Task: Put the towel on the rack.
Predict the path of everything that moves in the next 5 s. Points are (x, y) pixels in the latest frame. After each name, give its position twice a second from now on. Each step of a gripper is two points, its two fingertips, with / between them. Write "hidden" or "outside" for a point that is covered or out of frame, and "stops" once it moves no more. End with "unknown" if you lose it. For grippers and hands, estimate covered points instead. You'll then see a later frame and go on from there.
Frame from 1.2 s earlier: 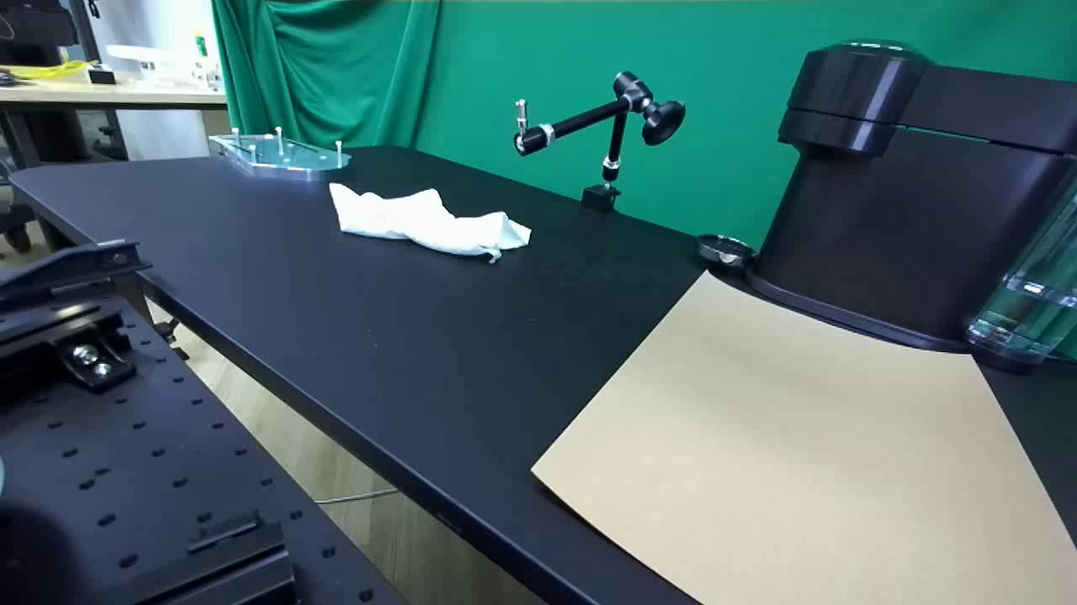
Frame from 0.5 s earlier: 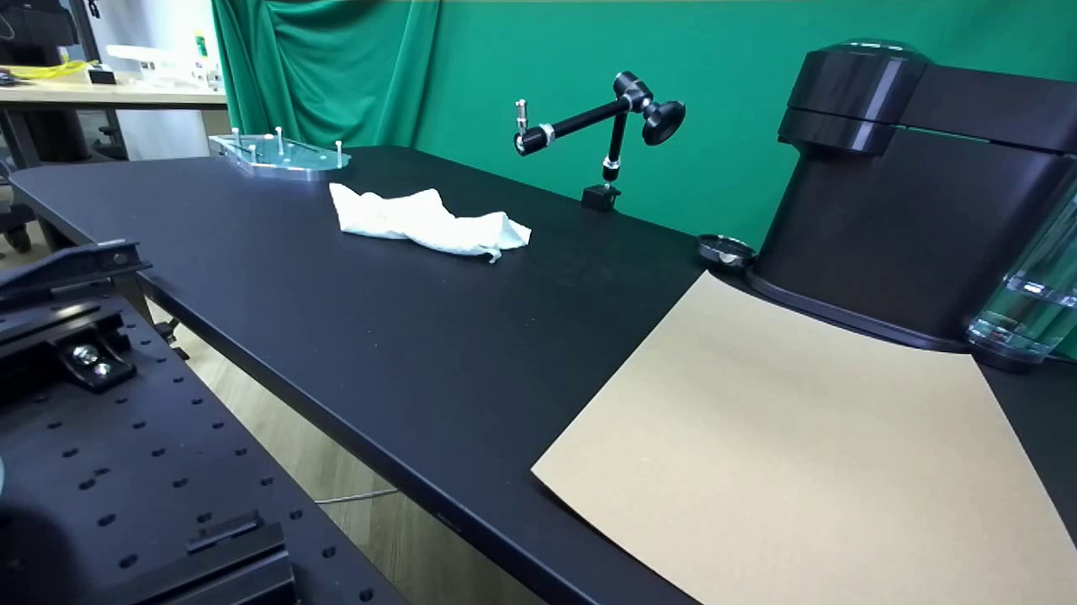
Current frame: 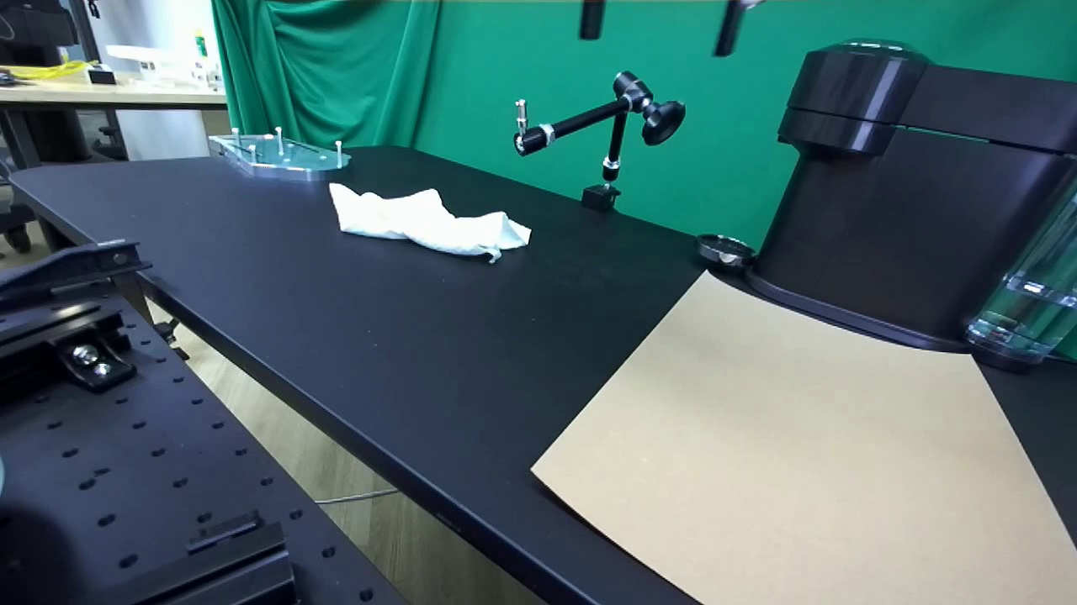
white towel: (427, 222) (427, 222) (427, 222) (427, 222) (427, 222) (427, 222) (430, 223) (433, 223) (432, 214) (426, 178) (437, 134)
gripper: (720, 50)/(597, 38) (530, 101)/(444, 87) (478, 141)/(400, 129) (497, 153)/(420, 147) (512, 180)/(439, 177) (496, 216)/(429, 212) (477, 243)/(432, 240) (466, 237)/(453, 236) (454, 220)/(453, 220) (436, 123)/(435, 123) (440, 39)/(439, 39)

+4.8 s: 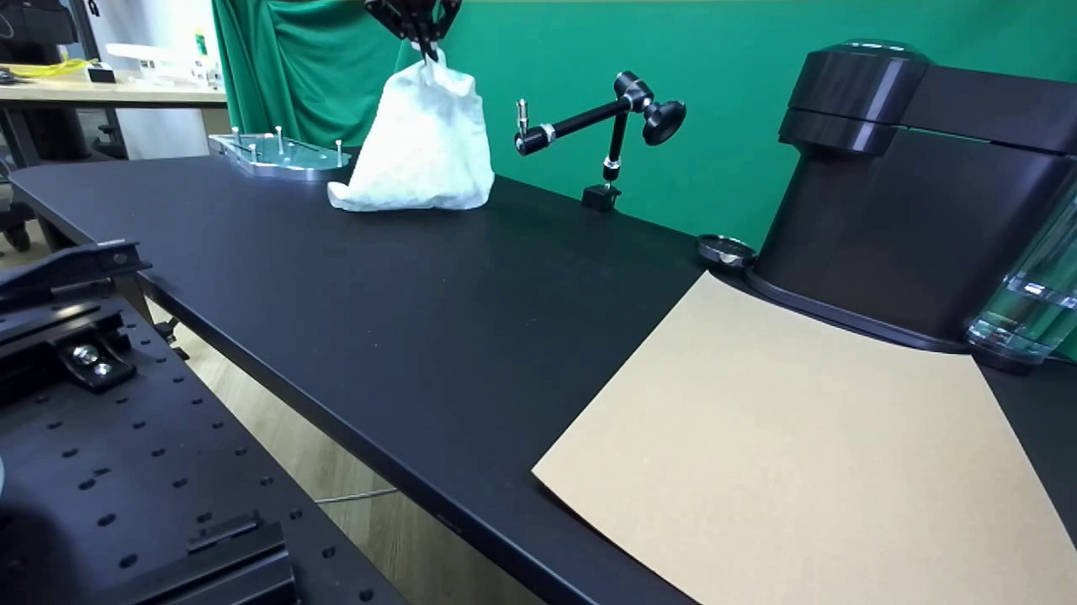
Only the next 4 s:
white towel: (421, 145) (461, 119) (499, 126) (537, 140) (574, 154) (574, 145) (559, 161) (566, 168) (566, 168)
gripper: (434, 62)/(433, 62) (491, 33)/(490, 33) (581, 39)/(580, 39) (599, 80)/(598, 80) (624, 89)/(623, 89) (659, 114)/(658, 114) (658, 139)/(634, 139) (642, 150)/(582, 149) (589, 163)/(512, 159)

